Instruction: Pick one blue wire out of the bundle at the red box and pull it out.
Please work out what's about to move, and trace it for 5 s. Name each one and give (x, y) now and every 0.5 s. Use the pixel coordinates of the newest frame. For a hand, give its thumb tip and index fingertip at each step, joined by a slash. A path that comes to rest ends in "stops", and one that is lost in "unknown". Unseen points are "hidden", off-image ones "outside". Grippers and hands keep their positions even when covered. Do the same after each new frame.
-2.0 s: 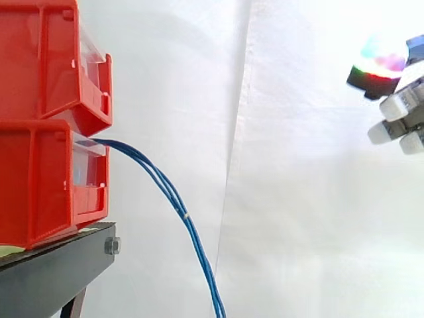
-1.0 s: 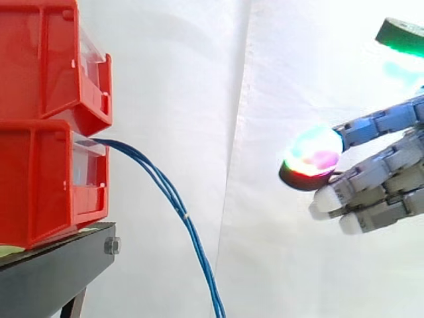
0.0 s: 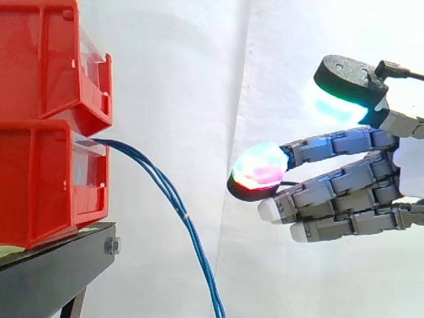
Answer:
blue wire: (178, 208) (178, 208) (178, 208) (178, 208) (178, 208) (178, 208) (182, 206) (186, 205) (185, 205) (178, 207) (177, 208)
five-fingered robot hand: (321, 105)/(252, 169) (290, 130)/(229, 192) (250, 159)/(195, 220) (222, 189)/(174, 247) (219, 200)/(175, 254) (207, 195)/(166, 246) (200, 189)/(163, 237) (193, 184)/(161, 227) (189, 194)/(160, 225) (189, 202)/(159, 231) (189, 201)/(160, 233)

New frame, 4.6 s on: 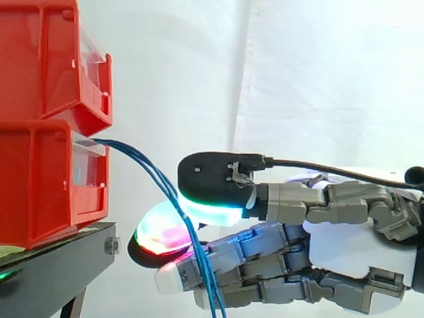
blue wire with tape marker: (179, 207) (179, 206) (180, 206) (180, 205) (180, 205) (179, 205) (178, 205) (174, 207) (181, 204) (210, 185) (232, 164)
blue wire: (176, 208) (177, 208) (177, 208) (178, 208) (178, 208) (177, 208) (176, 208) (173, 209) (179, 205) (205, 185) (226, 163)
blue wire: (181, 204) (181, 204) (182, 204) (182, 203) (182, 203) (181, 204) (180, 204) (176, 206) (183, 202) (212, 185) (234, 163)
five-fingered robot hand: (189, 203)/(159, 232) (189, 201)/(160, 234) (189, 198)/(162, 235) (189, 195)/(163, 237) (187, 209)/(159, 239) (186, 205)/(158, 239) (185, 203)/(156, 237) (183, 208)/(154, 239) (187, 201)/(158, 231) (200, 164)/(171, 196) (210, 128)/(180, 159)

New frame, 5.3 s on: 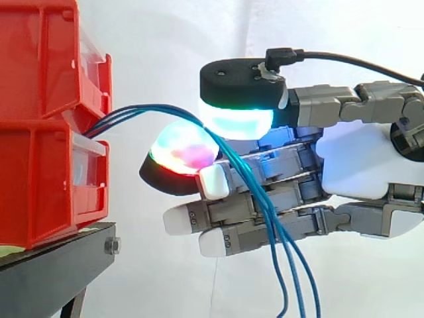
blue wire with tape marker: (231, 154) (226, 155) (223, 146) (222, 154) (223, 163) (231, 152) (227, 161) (232, 166) (236, 167) (241, 166) (241, 165)
blue wire: (225, 154) (221, 154) (218, 144) (219, 154) (220, 160) (225, 150) (224, 160) (228, 165) (228, 164) (232, 161) (234, 159)
blue wire: (234, 154) (228, 155) (224, 147) (224, 155) (225, 163) (232, 151) (230, 162) (235, 167) (239, 168) (243, 167) (243, 165)
five-fingered robot hand: (212, 119)/(180, 147) (213, 123)/(181, 149) (213, 115)/(185, 141) (213, 124)/(186, 154) (212, 131)/(184, 162) (213, 117)/(187, 145) (211, 133)/(184, 162) (212, 135)/(180, 163) (211, 133)/(179, 162) (211, 130)/(181, 161) (210, 125)/(181, 160)

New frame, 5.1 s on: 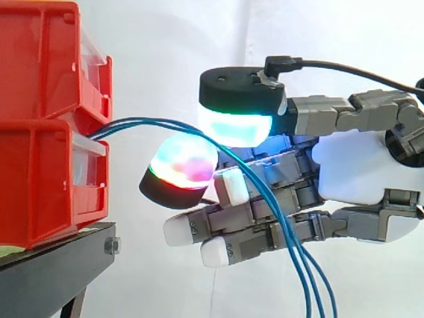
blue wire with tape marker: (241, 164) (244, 170) (250, 173) (256, 176) (268, 166) (266, 168) (258, 177) (256, 175) (255, 172) (258, 166) (264, 161)
blue wire: (235, 159) (227, 167) (229, 171) (231, 175) (250, 164) (245, 166) (192, 187) stops
blue wire: (242, 164) (243, 167) (249, 170) (255, 172) (268, 164) (266, 166) (258, 176) (257, 174) (256, 172) (260, 166) (266, 162)
five-fingered robot hand: (210, 125)/(182, 160) (217, 137)/(187, 172) (227, 137)/(201, 180) (237, 138)/(214, 187) (247, 125)/(224, 172) (248, 134)/(225, 177) (250, 154)/(228, 195) (248, 151)/(227, 191) (244, 148)/(221, 183) (240, 140)/(216, 174) (237, 124)/(214, 165)

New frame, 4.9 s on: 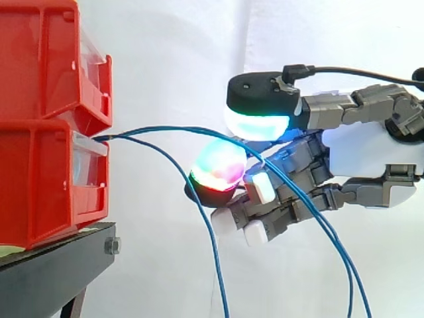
blue wire with tape marker: (265, 162) (261, 161) (265, 161) (274, 160) (271, 160) (272, 157) (273, 154) (273, 154) (273, 154) (265, 148) (271, 147)
blue wire: (191, 188) (189, 189) (188, 189) (178, 197) stops
blue wire: (266, 162) (263, 161) (267, 161) (277, 162) (274, 161) (275, 158) (276, 154) (275, 154) (275, 154) (269, 149) (277, 148)
five-fingered robot hand: (237, 122)/(215, 165) (239, 133)/(214, 166) (237, 123)/(217, 164) (238, 129)/(220, 165) (240, 133)/(219, 165) (239, 128)/(221, 161) (238, 123)/(223, 158) (238, 111)/(223, 157) (238, 99)/(223, 156) (242, 132)/(222, 154) (241, 117)/(224, 151)

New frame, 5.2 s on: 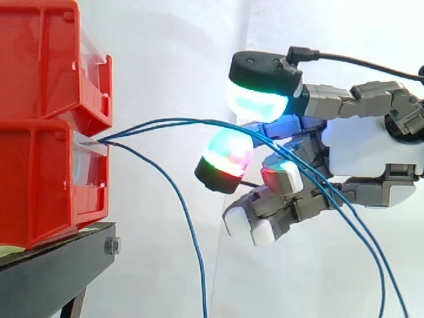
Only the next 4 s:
blue wire with tape marker: (278, 148) (278, 151) (279, 156) (272, 157) (263, 157) (262, 154) (267, 152) (269, 148) (270, 147)
blue wire: (284, 149) (288, 154) (287, 161) (258, 172) (222, 184) (207, 190) (206, 190) (204, 191) (203, 192)
five-fingered robot hand: (237, 101)/(227, 150) (239, 119)/(221, 155) (241, 129)/(216, 160) (243, 128)/(214, 160) (246, 123)/(213, 159) (242, 124)/(214, 158) (241, 122)/(218, 154) (239, 119)/(221, 152) (238, 111)/(222, 151)

